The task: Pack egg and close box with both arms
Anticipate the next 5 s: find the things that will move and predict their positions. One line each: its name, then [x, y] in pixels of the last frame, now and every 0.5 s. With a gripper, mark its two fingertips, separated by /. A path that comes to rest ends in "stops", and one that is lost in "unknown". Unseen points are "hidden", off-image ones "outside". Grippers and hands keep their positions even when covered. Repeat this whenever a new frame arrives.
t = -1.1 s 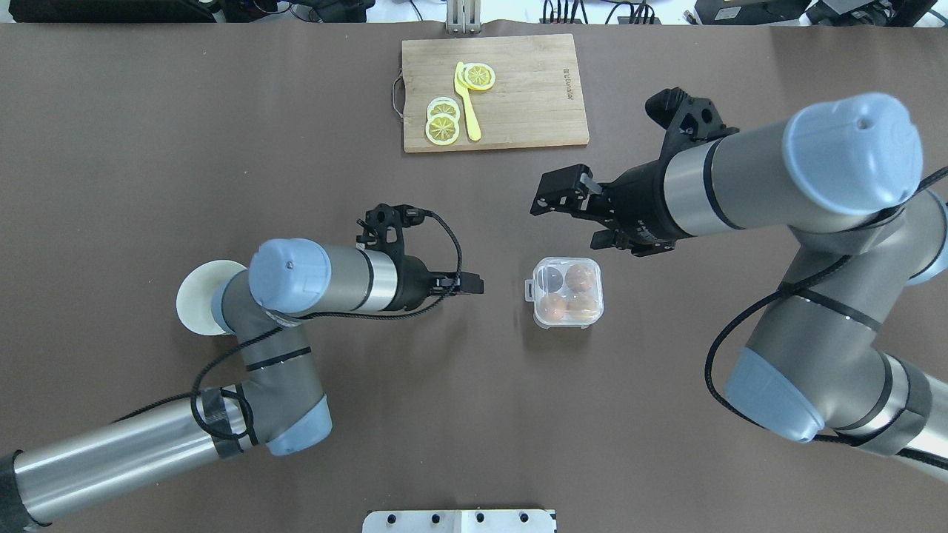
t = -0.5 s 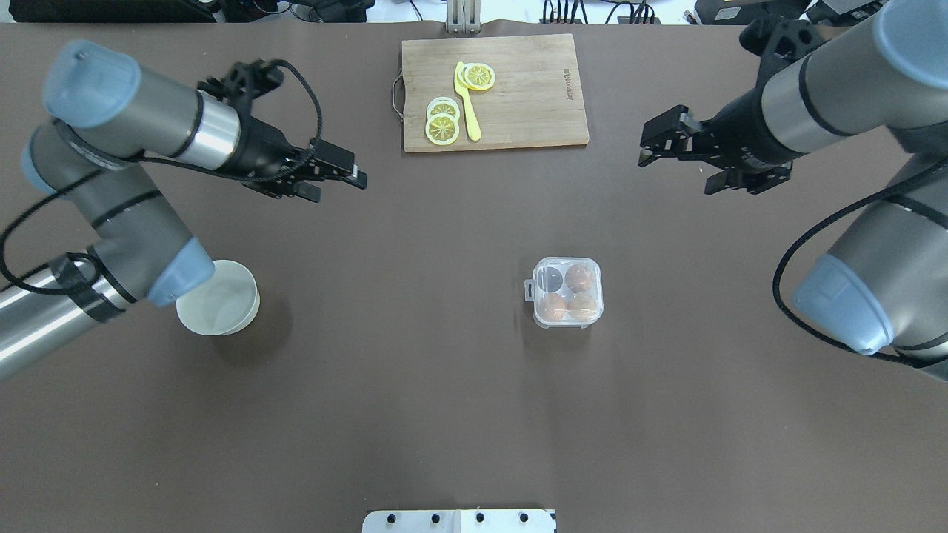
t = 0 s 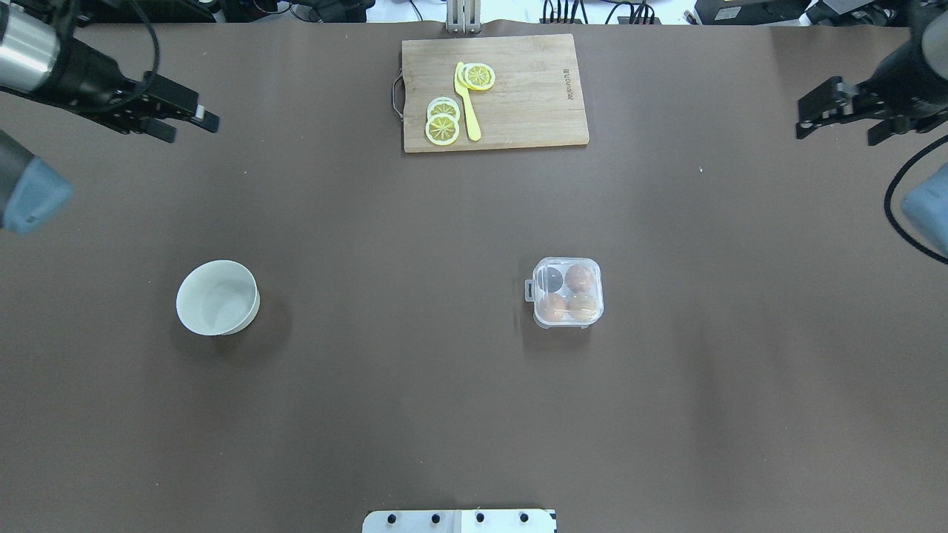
robot's left gripper: [174, 137]/[213, 128] [23, 89]/[66, 94] outside outside outside outside outside stops
robot's right gripper: [800, 135]/[866, 139] outside outside outside outside outside outside outside outside outside outside

